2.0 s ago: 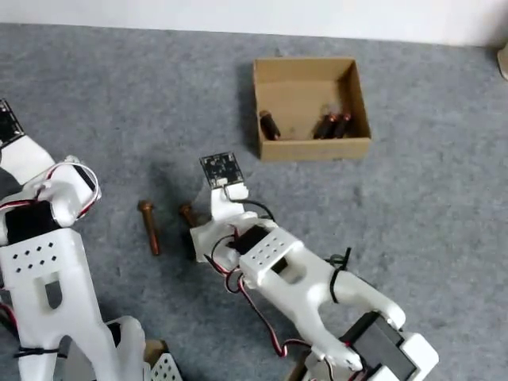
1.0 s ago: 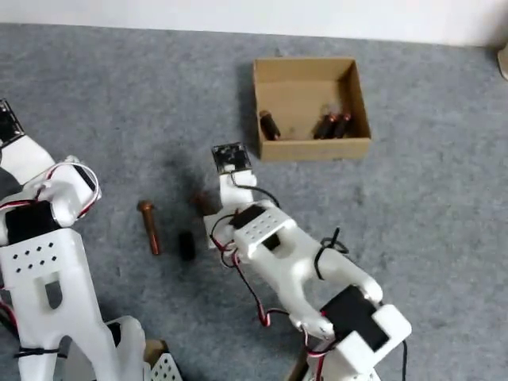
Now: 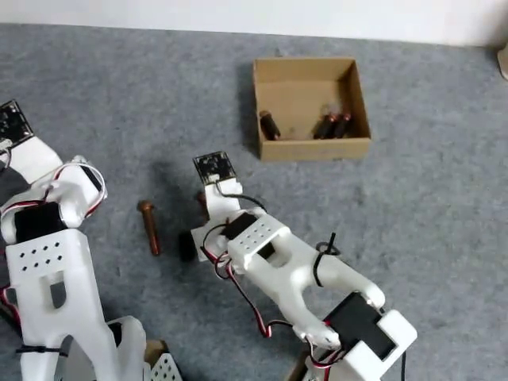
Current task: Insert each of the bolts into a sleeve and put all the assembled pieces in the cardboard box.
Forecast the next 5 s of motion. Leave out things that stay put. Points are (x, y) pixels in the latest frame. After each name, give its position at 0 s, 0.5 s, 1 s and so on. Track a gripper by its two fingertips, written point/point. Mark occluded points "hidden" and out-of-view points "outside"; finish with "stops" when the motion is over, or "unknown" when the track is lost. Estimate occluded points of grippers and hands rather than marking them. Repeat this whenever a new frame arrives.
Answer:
copper bolt: (210, 219) (213, 219) (213, 219) (212, 219) (210, 217) (201, 221) (199, 222) (200, 223) (196, 212) (177, 167) (184, 178)
black sleeve: hidden hidden hidden hidden hidden (312, 217) (309, 216) (303, 216) (302, 215) (287, 215) (253, 233)
left gripper: (68, 184)/(83, 179) (68, 184)/(83, 179) (72, 184)/(87, 179) (92, 185)/(109, 179) (123, 187)/(143, 181) (163, 195)/(187, 184) (178, 214)/(201, 202) (186, 218)/(201, 212) (188, 207)/(201, 205) (172, 167)/(187, 168) (181, 168)/(196, 163)
right gripper: (207, 233)/(230, 225) (217, 230)/(237, 224) (222, 227)/(239, 223) (224, 225)/(240, 221) (227, 221)/(244, 217) (289, 217)/(308, 214) (298, 214)/(319, 212) (293, 214)/(313, 212) (292, 213)/(311, 210) (278, 211)/(297, 207) (241, 231)/(258, 222)

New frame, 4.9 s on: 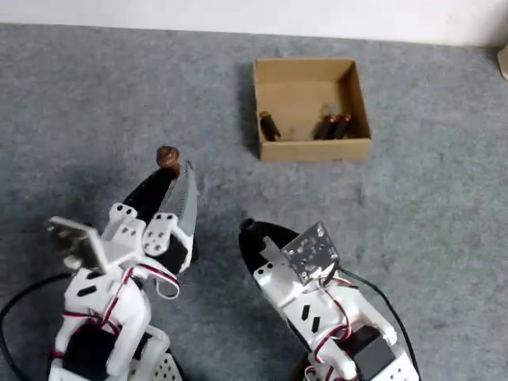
copper bolt: (176, 176) (215, 184) (232, 199) (232, 200) (233, 205) (237, 216) (241, 227) (246, 233) (251, 237) (263, 235) (288, 212)
black sleeve: (253, 233) (252, 233) (252, 233) (254, 230) (255, 231) (253, 237) (250, 243) (253, 244) (256, 243) (265, 238) (288, 214)
left gripper: (174, 166)/(189, 161) (207, 176)/(225, 172) (225, 191)/(240, 188) (225, 192)/(240, 189) (227, 196)/(242, 194) (231, 207)/(245, 205) (234, 218)/(249, 215) (222, 216)/(253, 217) (206, 211)/(258, 216) (192, 204)/(231, 212) (166, 193)/(181, 200)
right gripper: (241, 231)/(258, 222) (240, 231)/(257, 221) (240, 228)/(256, 217) (242, 227)/(258, 217) (243, 228)/(259, 218) (242, 233)/(258, 223) (241, 237)/(257, 227) (243, 238)/(259, 226) (246, 237)/(262, 225) (253, 233)/(270, 221) (276, 208)/(295, 200)

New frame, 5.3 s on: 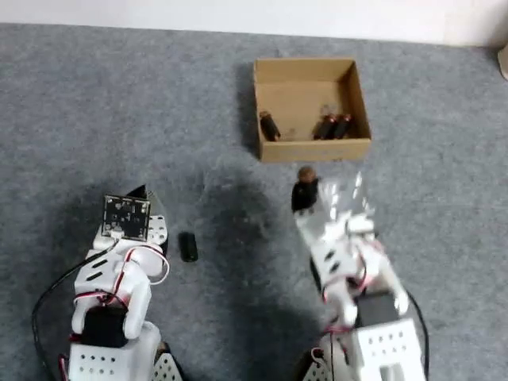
copper bolt: (306, 191) (329, 113) (315, 119) (301, 125) (290, 130) stops
black sleeve: (306, 194) (328, 116) (315, 122) (302, 127) (292, 132) stops
left gripper: (145, 185)/(152, 189) (148, 187)/(152, 190) (148, 186)/(152, 189) (148, 185)/(152, 189) (140, 184)/(145, 187) (106, 181)/(115, 181) (89, 187)/(102, 182) (55, 202)/(73, 194) (52, 200)/(71, 191) (44, 202)/(63, 191) (42, 202)/(61, 191)
right gripper: (295, 187)/(316, 182) (320, 113)/(337, 111) (316, 111)/(343, 109) (313, 109)/(349, 107) (309, 118)/(361, 113) (293, 175)/(367, 158) (225, 235)/(270, 206) (188, 246)/(229, 221) (181, 247)/(214, 234) (172, 246)/(201, 239) (176, 245)/(197, 241)

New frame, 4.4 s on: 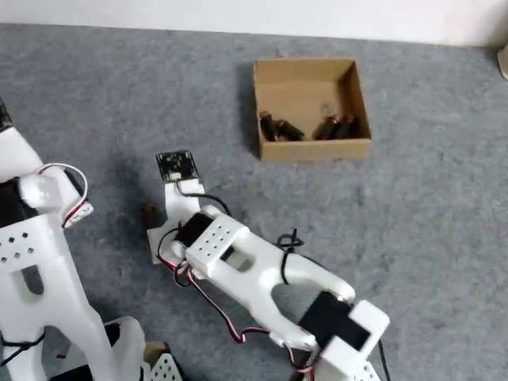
copper bolt: (152, 229) (152, 229) (151, 229) (150, 229) (152, 220) (158, 200) (164, 180) (170, 164) (195, 173) (234, 199) (240, 205)
black sleeve: hidden hidden hidden hidden (299, 208) (300, 207) (301, 205) (284, 213) (255, 229) (250, 233) (252, 234)
left gripper: (44, 202)/(63, 191) (42, 202)/(61, 191) (60, 204)/(80, 193) (106, 208)/(129, 200) (137, 203)/(160, 197) (145, 184)/(164, 179) (153, 165)/(168, 161) (158, 150)/(172, 147) (183, 158)/(198, 156) (224, 181)/(240, 179) (230, 187)/(246, 186)
right gripper: (171, 246)/(202, 239) (175, 246)/(198, 241) (200, 238)/(218, 234) (255, 218)/(274, 215) (288, 206)/(308, 203) (288, 204)/(309, 201) (289, 203)/(310, 200) (272, 211)/(292, 205) (244, 225)/(261, 215) (238, 228)/(255, 218) (240, 228)/(257, 219)

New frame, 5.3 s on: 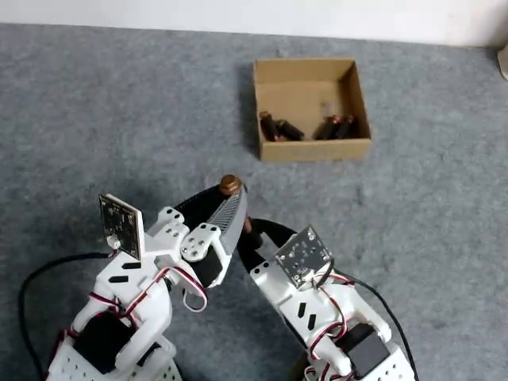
copper bolt: (239, 204) (239, 203) (243, 211) (251, 225) (261, 232) (276, 206) (298, 146) (315, 101) (311, 113) (309, 120) (309, 120)
black sleeve: (252, 234) (252, 234) (250, 235) (254, 236) (262, 234) (268, 232) hidden hidden hidden (309, 121) (309, 121)
left gripper: (228, 186)/(245, 184) (229, 186)/(245, 184) (233, 196)/(248, 193) (242, 208)/(257, 208) (241, 209)/(265, 216) (221, 195)/(252, 207) (198, 186)/(215, 191) (179, 179)/(185, 179) (179, 179)/(185, 179) (182, 180)/(189, 180) (187, 182)/(194, 183)
right gripper: (240, 228)/(257, 219) (240, 228)/(257, 219) (239, 230)/(256, 220) (243, 231)/(261, 221) (251, 228)/(269, 218) (266, 200)/(283, 190) (289, 143)/(306, 137) (306, 97)/(327, 93) (302, 92)/(333, 89) (300, 73)/(362, 70) (312, 113)/(409, 106)

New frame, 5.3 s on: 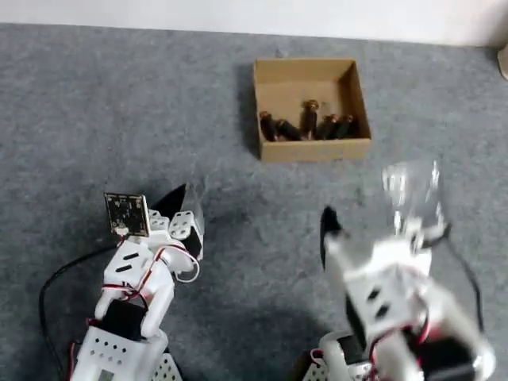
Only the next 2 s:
left gripper: (187, 183)/(194, 184) (165, 231)/(172, 233) (159, 237)/(167, 239) (155, 242)/(162, 244) (155, 242)/(162, 244)
right gripper: (328, 208)/(425, 199) (329, 226)/(405, 224) (338, 253)/(402, 256) (346, 274)/(399, 282) (345, 274)/(399, 282)

